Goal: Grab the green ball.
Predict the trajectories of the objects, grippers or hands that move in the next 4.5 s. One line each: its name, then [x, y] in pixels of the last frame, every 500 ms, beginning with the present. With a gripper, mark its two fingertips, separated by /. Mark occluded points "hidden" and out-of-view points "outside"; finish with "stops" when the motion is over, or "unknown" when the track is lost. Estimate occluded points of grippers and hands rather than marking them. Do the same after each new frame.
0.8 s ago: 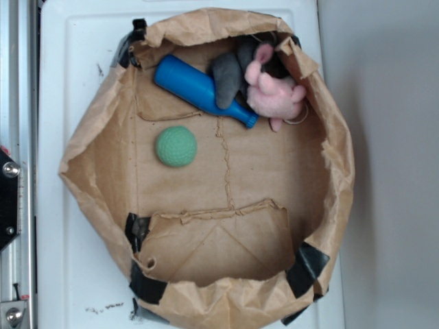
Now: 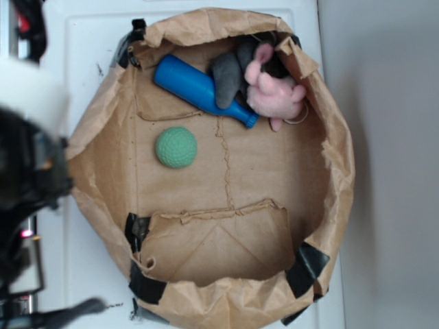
green ball: [176, 147] [176, 147] [176, 147] hidden hidden hidden hidden hidden [180, 132] [196, 123]
black robot gripper: outside [177, 103]/[180, 200] [181, 98]/[183, 195] [187, 99]/[189, 189] [185, 109]/[186, 186] [176, 117]/[175, 187] [174, 127]/[174, 168] [177, 118]/[177, 162] [180, 108]/[180, 156] [195, 96]/[196, 152]

